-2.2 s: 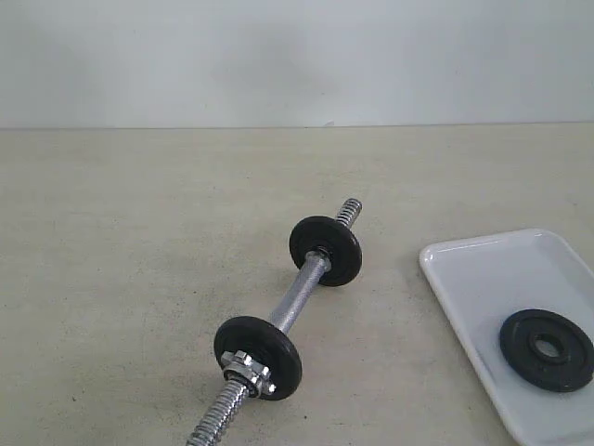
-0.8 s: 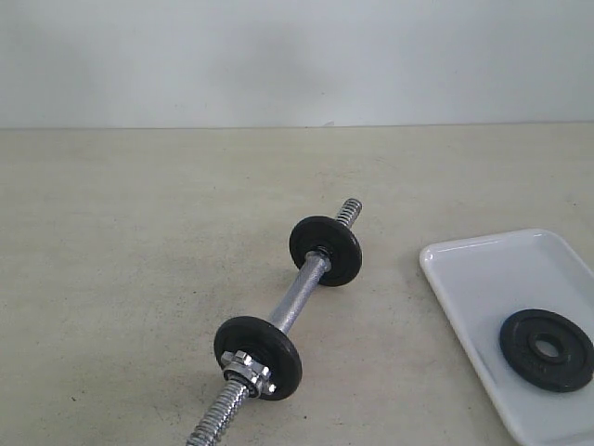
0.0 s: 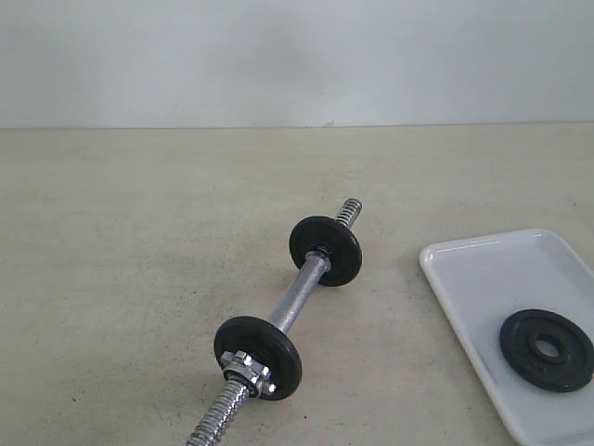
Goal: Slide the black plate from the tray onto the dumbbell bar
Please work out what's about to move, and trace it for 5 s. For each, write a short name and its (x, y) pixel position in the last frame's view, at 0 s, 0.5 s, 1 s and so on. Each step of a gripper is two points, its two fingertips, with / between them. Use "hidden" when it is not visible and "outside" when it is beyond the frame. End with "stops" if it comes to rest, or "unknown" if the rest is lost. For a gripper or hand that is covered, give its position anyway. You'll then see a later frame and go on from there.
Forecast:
chrome dumbbell with black plates: (286, 311) (286, 311) (286, 311) (286, 311) (286, 311) (286, 311) (286, 311) (286, 311) (291, 313) (274, 318) (255, 320)
left gripper: outside outside outside outside (4, 251)/(2, 237) (64, 247)/(64, 234) (166, 240)/(167, 229) (262, 255)/(265, 244) (318, 282)/(323, 273) (313, 311)/(312, 296) (301, 330)/(296, 309)
right gripper: outside outside outside outside outside outside outside outside (588, 190)/(589, 199) (587, 190)/(588, 199) (564, 232)/(569, 242)

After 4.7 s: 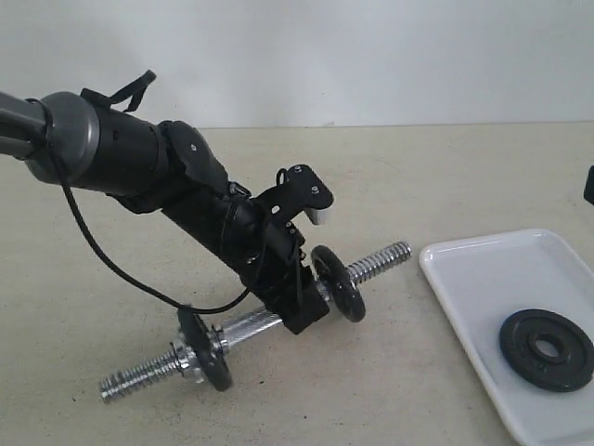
chrome dumbbell with black plates: (260, 321) (251, 320) (243, 319) (238, 319) stops
left gripper: (308, 325)/(303, 305) (297, 333)/(292, 312) (285, 341)/(282, 318) (279, 346)/(276, 323) (279, 348)/(277, 324) stops
right gripper: (587, 190)/(588, 199) (549, 260)/(557, 271) (512, 329)/(527, 344) (484, 364)/(510, 386) (484, 352)/(516, 380) (494, 343)/(516, 369) (491, 330)/(501, 356) (491, 324)/(500, 354) (487, 316)/(497, 350) stops

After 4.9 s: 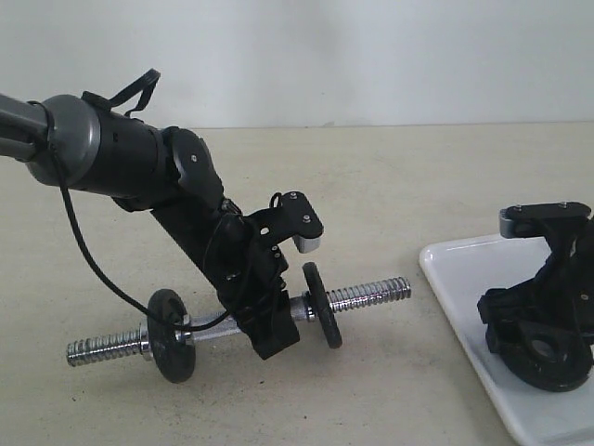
black weight plate: (544, 349) (547, 357) (549, 360) (548, 360) (543, 356) (495, 320) (442, 279) (420, 260) (416, 261) (407, 259) (394, 256)
chrome dumbbell with black plates: (239, 322) (239, 322) (239, 322) (238, 323) (237, 323) (229, 327) (221, 328) (224, 319) stops
left gripper: (278, 351)/(277, 327) (278, 351)/(277, 327) (278, 351)/(277, 327) (275, 353)/(277, 330) (270, 357)/(277, 336) (256, 364)/(269, 346) (241, 367)/(261, 351) (235, 356)/(260, 339) (233, 354)/(259, 338) (231, 354)/(258, 339) (228, 357)/(257, 341)
right gripper: (485, 314)/(496, 348) (486, 318)/(498, 356) (490, 326)/(504, 368) (489, 328)/(504, 372) (487, 326)/(501, 369) (450, 299)/(484, 334) (409, 268)/(463, 294) (395, 248)/(437, 277) (391, 249)/(433, 276) (382, 249)/(423, 273) (369, 248)/(411, 268)

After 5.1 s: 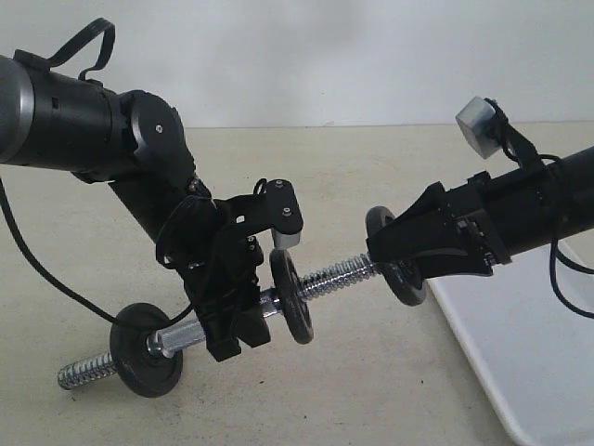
black weight plate: (395, 256) (395, 256) (395, 256) (394, 258) (390, 256) (383, 249) (366, 251) (338, 261) (311, 273) (317, 303) (326, 305)
chrome dumbbell with black plates: (222, 321) (222, 321) (222, 321) (222, 321) (222, 319) (227, 315) (229, 314) (227, 312) (225, 311) (230, 327) (235, 320)
left gripper: (228, 357)/(257, 341) (228, 357)/(257, 341) (229, 357)/(257, 341) (229, 357)/(258, 341) (228, 354)/(258, 338) (231, 348)/(263, 333) (234, 345)/(266, 330) (234, 342)/(265, 327) (235, 340)/(264, 325) (240, 357)/(269, 342) (257, 353)/(277, 336)
right gripper: (370, 248)/(412, 269) (370, 247)/(412, 269) (369, 246)/(412, 270) (368, 246)/(411, 272) (365, 243)/(407, 272) (358, 235)/(399, 266) (341, 235)/(384, 268) (313, 237)/(357, 274) (294, 235)/(337, 278) (391, 191)/(420, 243) (396, 161)/(421, 213)

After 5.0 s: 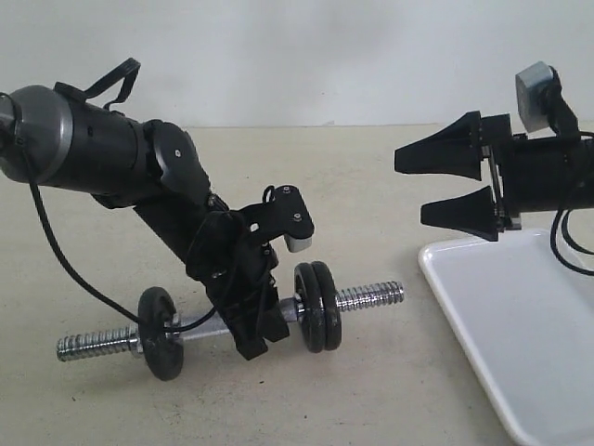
black weight plate: (326, 306) (329, 300) (332, 300) (335, 310) (339, 320) (340, 323) stops
chrome dumbbell with black plates: (235, 321) (235, 318) (236, 319) (237, 330) (239, 338) (239, 343) stops
left gripper: (256, 354)/(277, 336) (265, 345)/(284, 329) (283, 337)/(287, 303) (260, 176)/(264, 158) (111, 204)/(114, 186) (43, 308)/(39, 288) (17, 335)/(9, 316) (15, 332)/(6, 312) (14, 330)/(6, 311) outside outside
right gripper: (395, 161)/(421, 215) (406, 161)/(417, 189) (414, 156)/(415, 168) (531, 84)/(528, 102) outside (592, 301)/(592, 305) (589, 306)/(592, 312) outside outside (589, 309)/(592, 316) (588, 310)/(592, 318)

